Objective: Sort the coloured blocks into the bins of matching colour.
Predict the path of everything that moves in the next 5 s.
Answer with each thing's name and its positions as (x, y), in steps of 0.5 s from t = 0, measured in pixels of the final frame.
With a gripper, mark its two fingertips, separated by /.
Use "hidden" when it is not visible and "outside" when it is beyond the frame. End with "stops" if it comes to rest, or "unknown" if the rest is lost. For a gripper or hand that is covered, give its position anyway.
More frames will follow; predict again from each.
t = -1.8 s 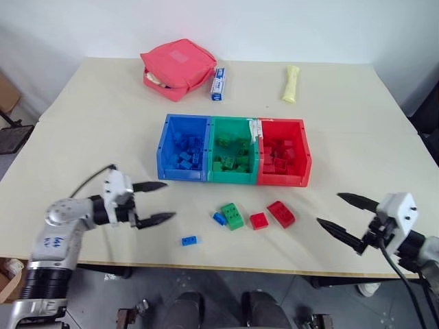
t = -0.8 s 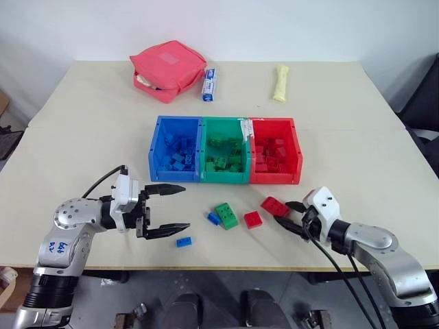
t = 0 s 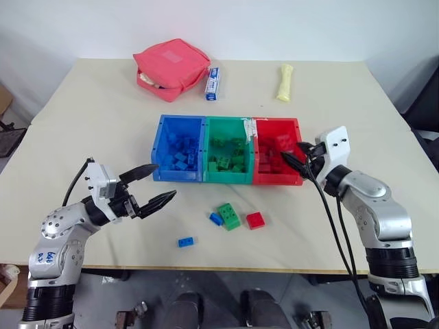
long red block: (285, 144) (277, 146) (272, 148) (270, 150) (270, 150) (269, 149) (270, 148) stops
square red block: (255, 220) (254, 220) (253, 220) (251, 219) (261, 187) (277, 143) (278, 150) (279, 157) (281, 159) stops
green block: (229, 216) (228, 216) (226, 216) (226, 216) (226, 216) (225, 217) (224, 216) (224, 216) (224, 208) (224, 203) (226, 187)
left gripper: (159, 165)/(177, 191) (161, 176)/(175, 204) (166, 188)/(175, 219) (167, 194)/(174, 227) (161, 183)/(173, 213) (159, 172)/(175, 198) (160, 184)/(170, 214) (162, 197)/(166, 230) (160, 201)/(164, 235) (159, 199)/(164, 233) (154, 190)/(162, 222)
right gripper: (296, 143)/(281, 152) (284, 161)/(270, 180) (267, 186)/(262, 214) (256, 205)/(255, 231) (267, 179)/(259, 194) (278, 139)/(263, 155) (260, 170)/(246, 191) (242, 202)/(229, 227) (236, 198)/(221, 219) (233, 197)/(218, 213) (236, 183)/(224, 195)

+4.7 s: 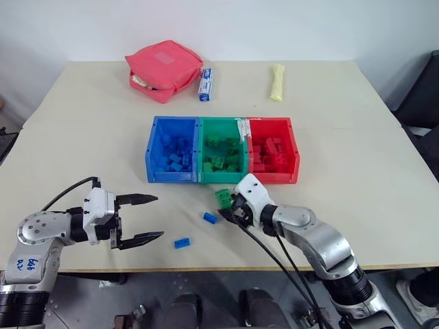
long red block: (271, 148) hidden hidden hidden (276, 148) (279, 149) (279, 148) (281, 149) stops
square red block: (280, 159) hidden hidden hidden (285, 160) (287, 160) (288, 160) (290, 160) stops
green block: (224, 201) (226, 177) (226, 151) (219, 147) (221, 147) (224, 147) (224, 147) (226, 147) stops
small blue block: (210, 218) (211, 219) (211, 219) (211, 219) (213, 218) (215, 217) (219, 215) (226, 212) (226, 213) (224, 213) (204, 149)
small blue block: (182, 243) (182, 243) (182, 245) (183, 244) (185, 242) (187, 241) (187, 240) (189, 240) stops
left gripper: (158, 198)/(164, 232) (149, 182)/(161, 212) (137, 162)/(157, 185) (156, 166)/(169, 192) (190, 181)/(191, 213) (212, 197)/(207, 228) (213, 211)/(211, 224) (216, 214)/(216, 218) (223, 213)/(222, 219) (228, 211)/(226, 219) (204, 147)/(208, 154)
right gripper: (232, 196)/(217, 210) (237, 170)/(224, 183) (240, 137)/(223, 152) (261, 151)/(245, 177) (290, 190)/(282, 226) (300, 206)/(293, 244) (298, 206)/(290, 244) (300, 209)/(291, 246) (304, 212)/(294, 248) (307, 215)/(298, 251) (303, 177)/(284, 210)

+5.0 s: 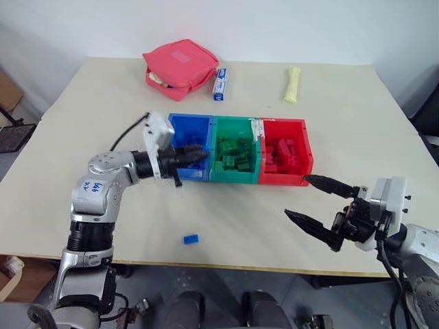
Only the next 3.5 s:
small blue block: (204, 149) (189, 140) (187, 142) (186, 142) (188, 142) stops
small blue block: (191, 239) (188, 240) (186, 241) (186, 241) (187, 241) (187, 240) (183, 137) (181, 143)
left gripper: (204, 147)/(208, 154) (177, 137)/(186, 147) (146, 171)/(155, 199) (171, 206)/(170, 239) (188, 223)/(189, 256) (189, 235)/(189, 245) (180, 138)/(185, 145) (172, 129)/(186, 145)
right gripper: (303, 177)/(284, 210) (299, 171)/(282, 205) (292, 183)/(281, 221) (286, 201)/(283, 241) (276, 215)/(279, 258) (275, 215)/(277, 258) (297, 170)/(280, 200) (298, 173)/(281, 204)

